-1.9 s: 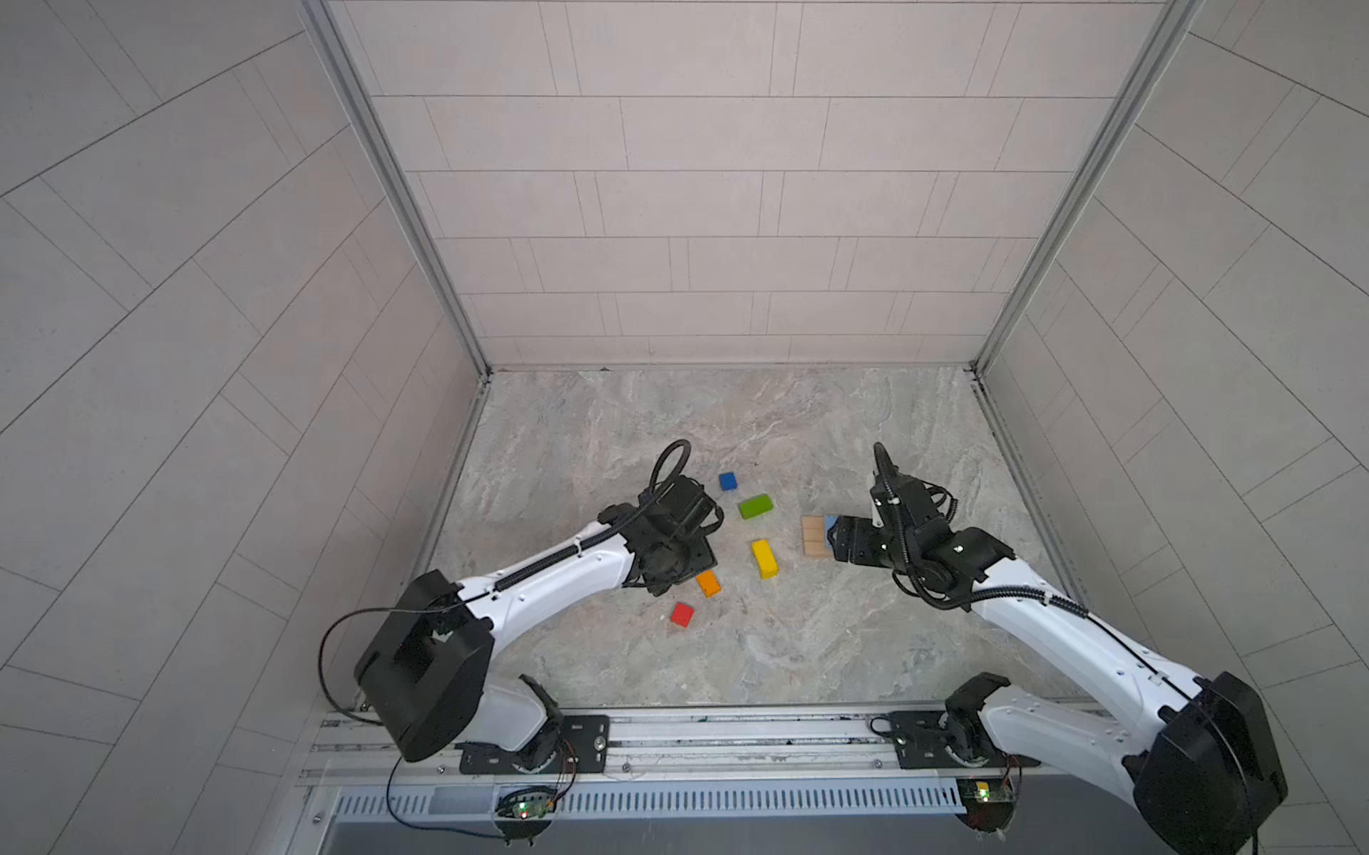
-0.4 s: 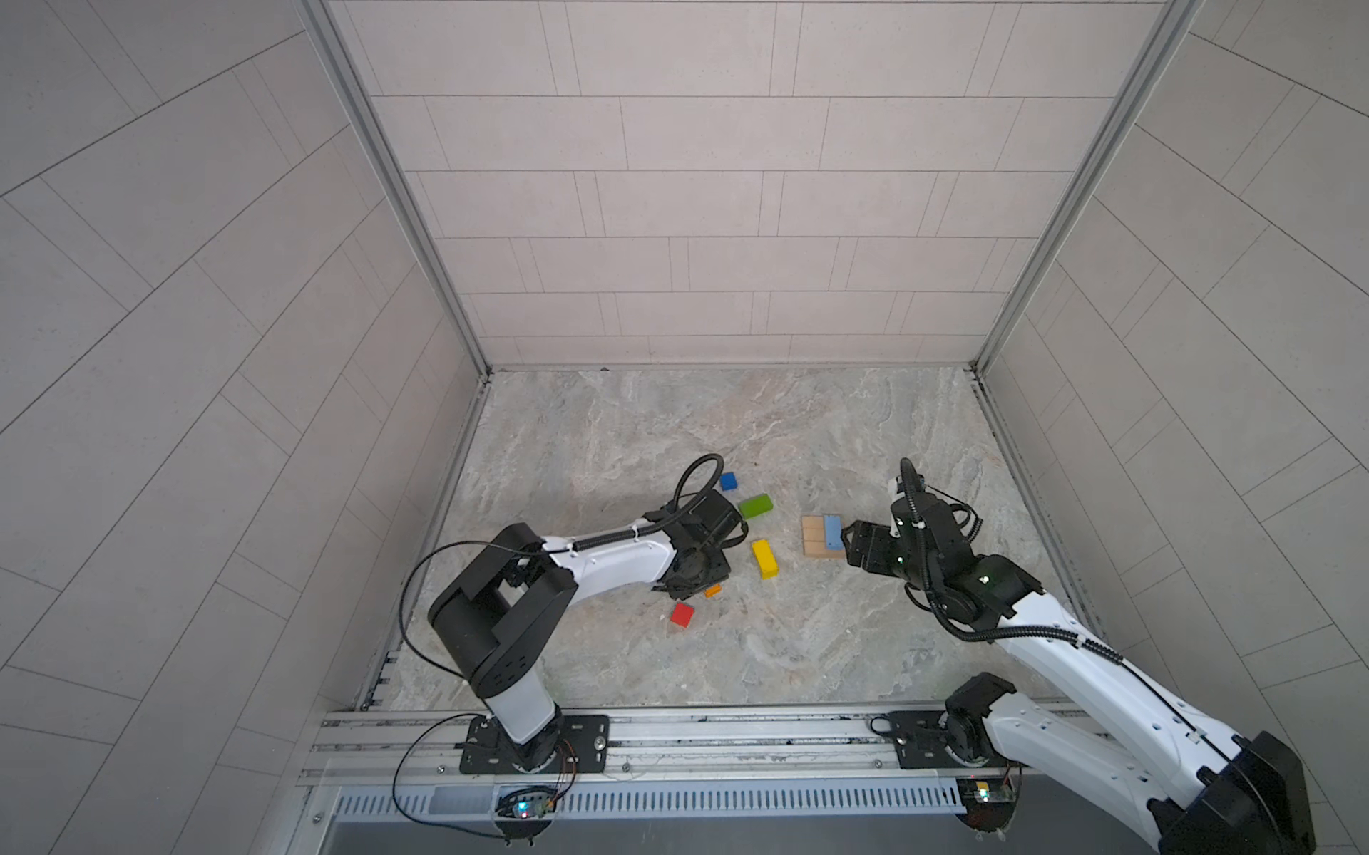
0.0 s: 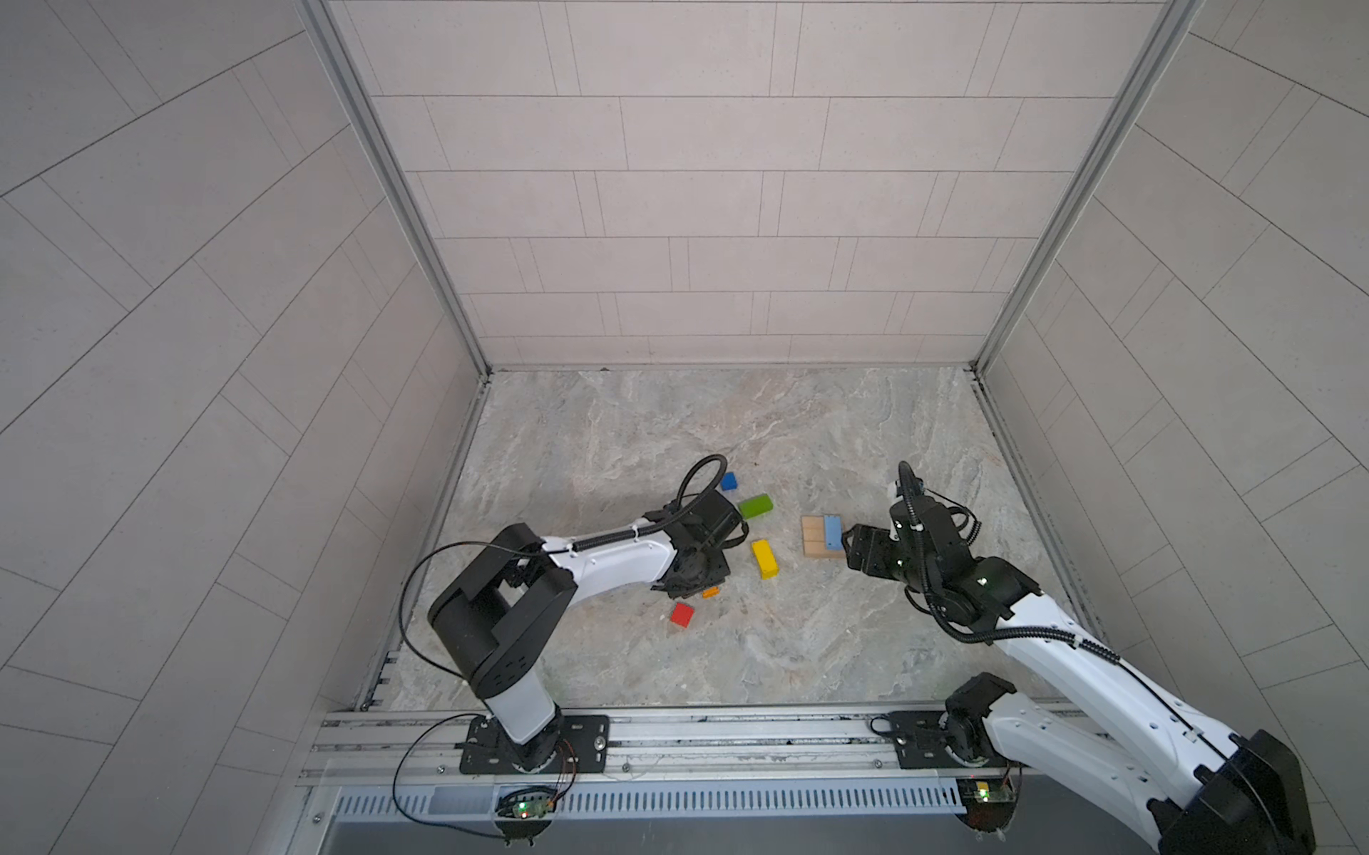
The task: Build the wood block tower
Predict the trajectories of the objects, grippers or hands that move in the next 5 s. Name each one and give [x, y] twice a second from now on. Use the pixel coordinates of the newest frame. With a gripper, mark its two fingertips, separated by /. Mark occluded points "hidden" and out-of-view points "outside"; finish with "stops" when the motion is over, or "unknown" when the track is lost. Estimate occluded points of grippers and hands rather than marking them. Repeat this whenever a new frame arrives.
orange block: [708, 581] [727, 548] [757, 530] [791, 520] [811, 526] stops
left gripper: [695, 588]/[721, 577] [714, 551]/[740, 547] [744, 531]/[770, 529] [778, 520]/[804, 518] [798, 524]/[822, 524] [802, 528]/[826, 526] stops
right gripper: [845, 560]/[845, 530] [848, 558]/[847, 529] [857, 552]/[856, 525] stops

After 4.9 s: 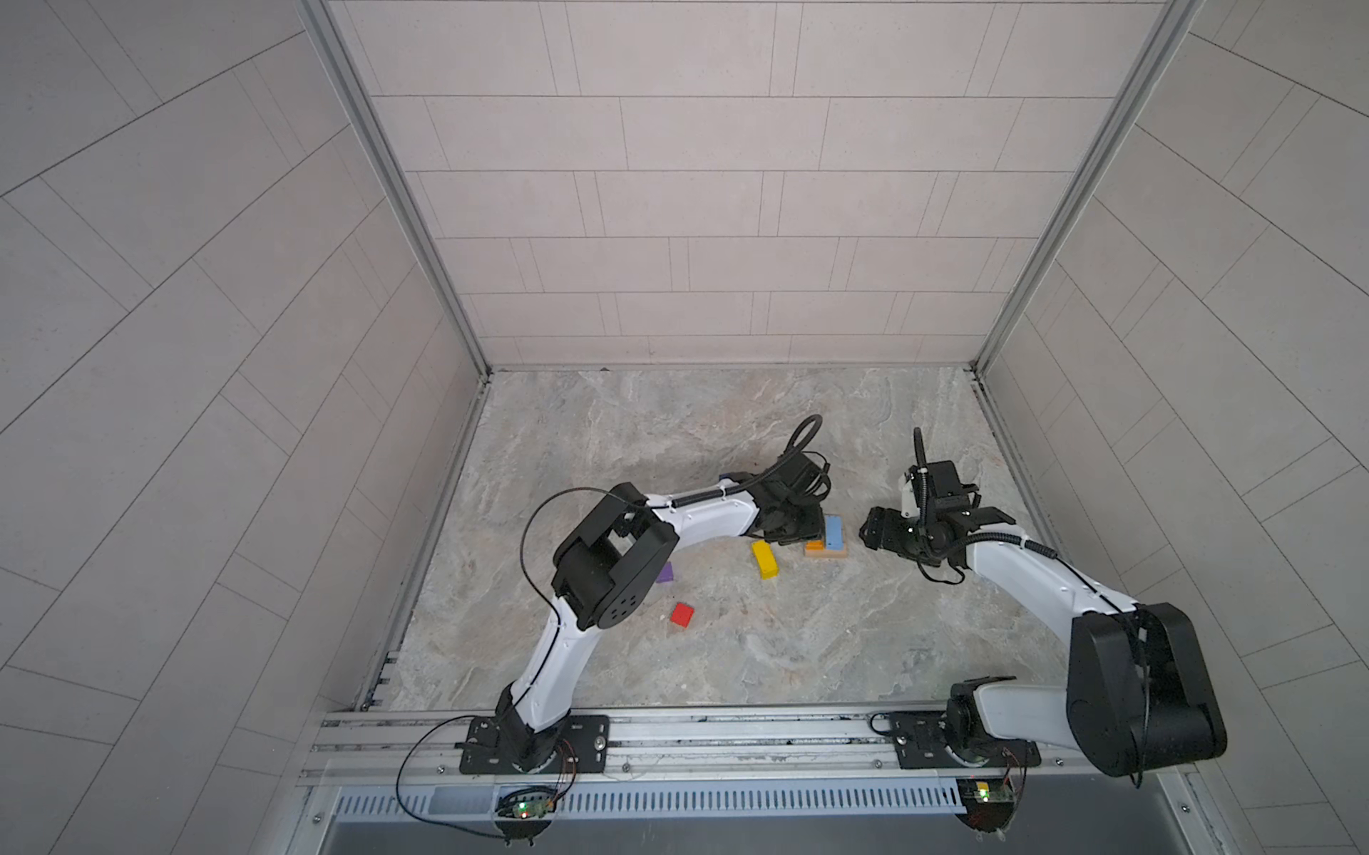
right gripper: [862, 543]/[864, 522] [860, 543]/[862, 522] [858, 532]/[860, 511] [856, 529]/[856, 507] [854, 529]/[857, 506] [851, 526]/[853, 504] [846, 526]/[850, 504] [845, 526]/[848, 504] [844, 526]/[846, 504] [844, 525]/[847, 502] [853, 517]/[854, 491]

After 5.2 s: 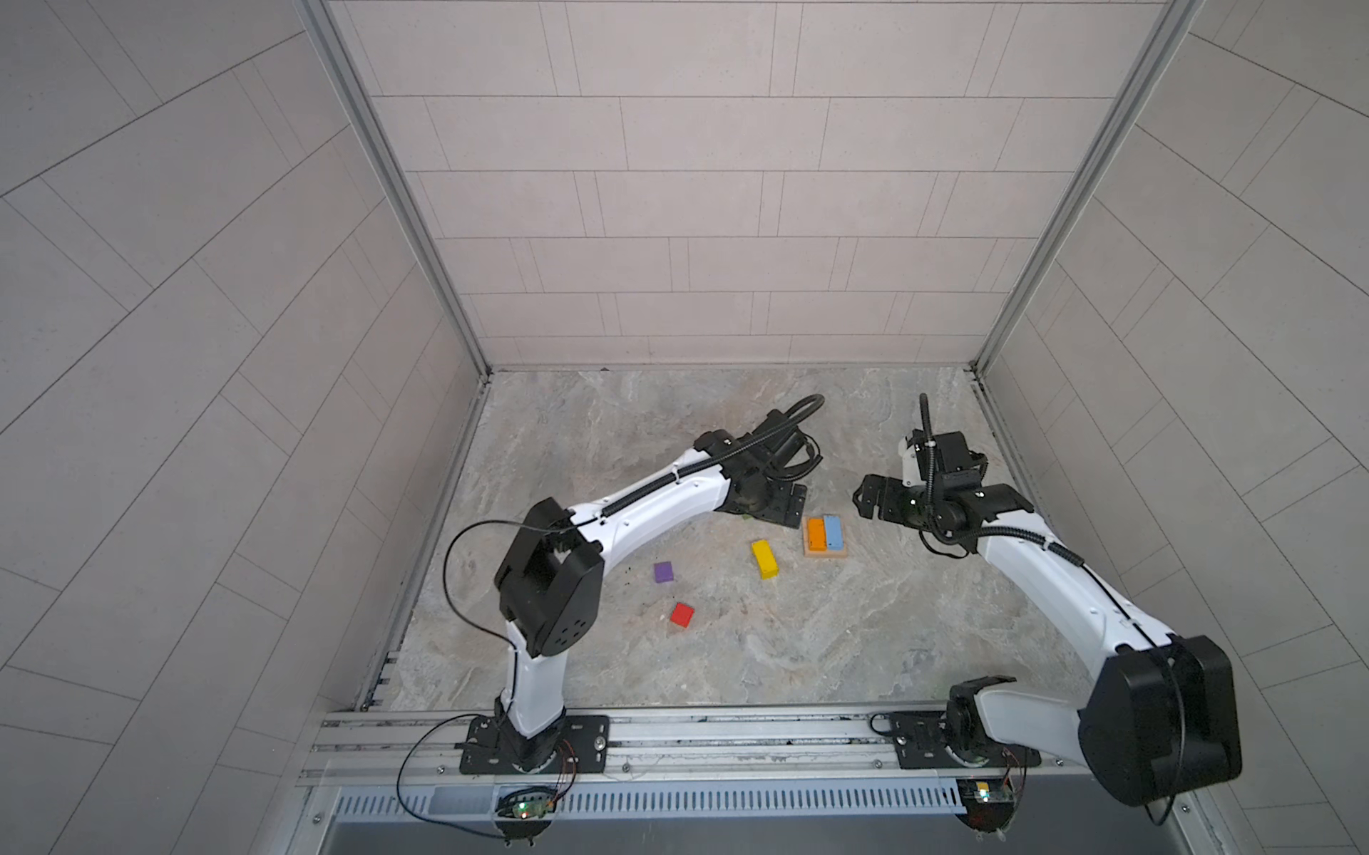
left gripper: [779, 519]/[800, 524] [722, 514]/[726, 478] [690, 524]/[692, 489] [684, 507]/[686, 484] [681, 502]/[683, 481] [682, 500]/[684, 481] stops
right gripper: [858, 513]/[858, 485] [820, 552]/[816, 519] [782, 582]/[780, 548] [763, 595]/[761, 560] [756, 593]/[755, 560] [747, 584]/[753, 553] [754, 584]/[761, 552] [757, 581]/[764, 551] [749, 572]/[769, 551] stops

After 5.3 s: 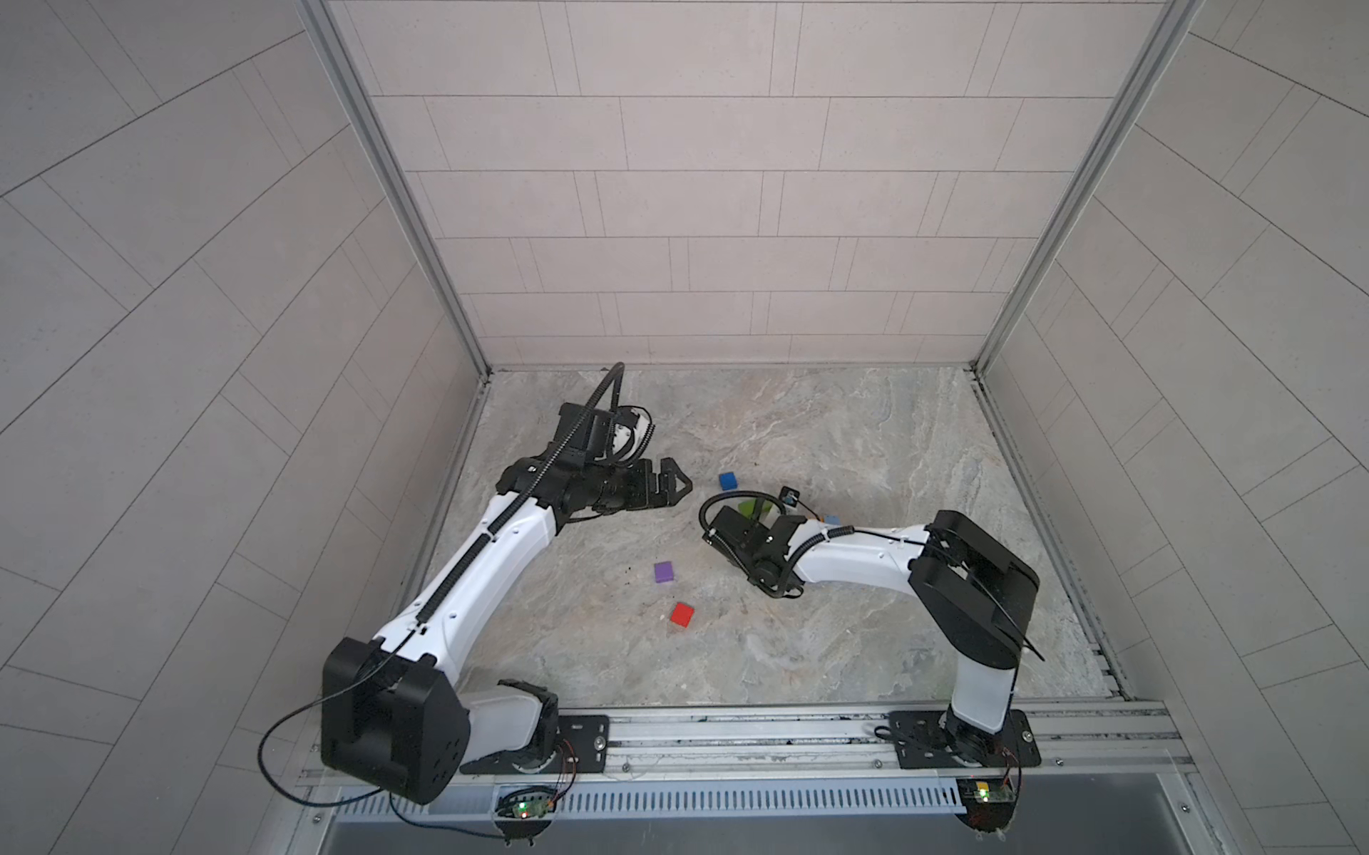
right gripper: [740, 564]/[770, 549] [736, 558]/[764, 545] [734, 558]/[762, 543] [764, 530]/[774, 507] [801, 528]/[803, 503] [815, 537]/[815, 511] stops

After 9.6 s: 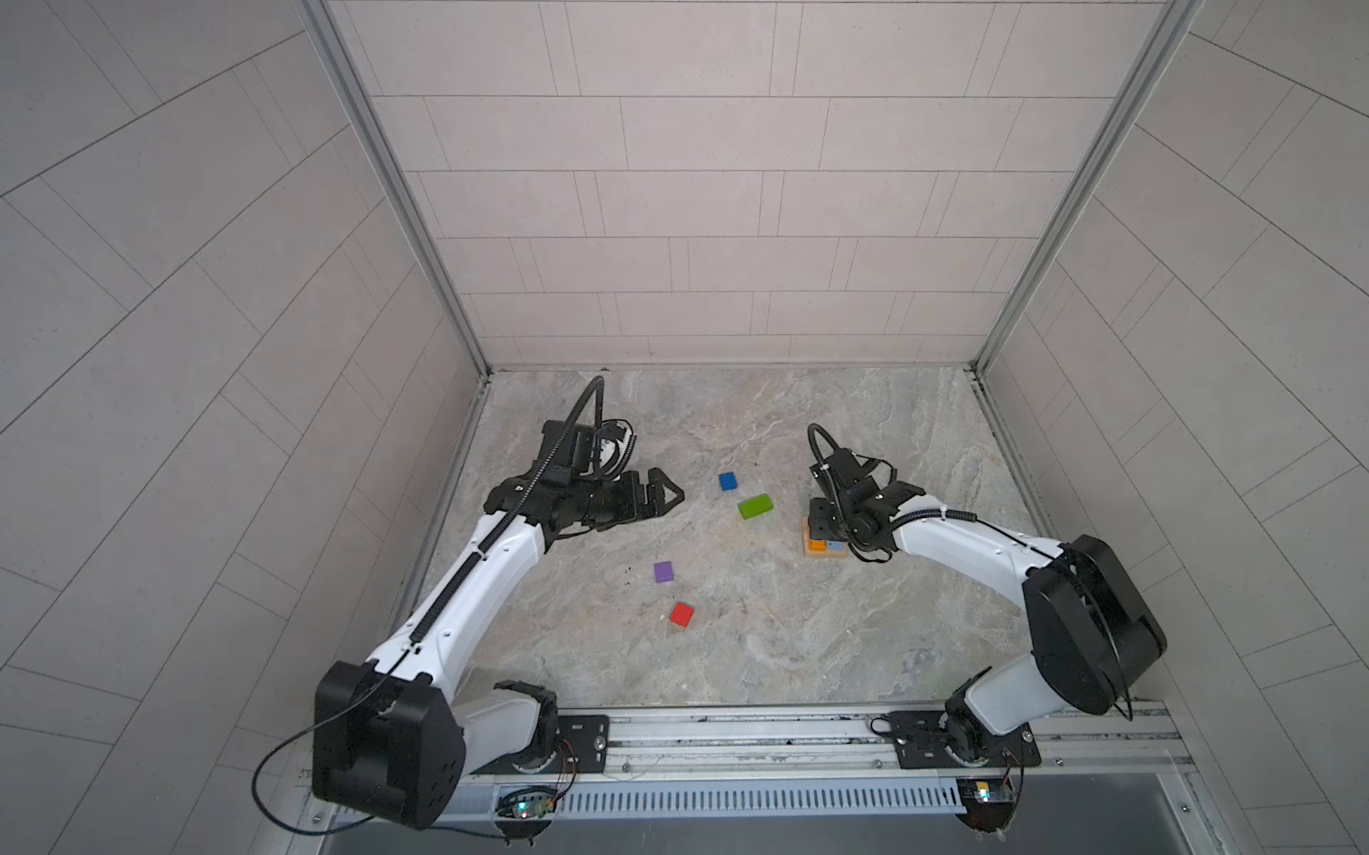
right gripper: [815, 539]/[815, 509] [807, 528]/[806, 496] [799, 517]/[798, 483] [770, 512]/[765, 479] [740, 510]/[731, 478] [740, 515]/[728, 486] [743, 517]/[735, 491] [753, 506]/[747, 482] [783, 481]/[781, 453] [811, 508]/[809, 482] [811, 519]/[811, 493]

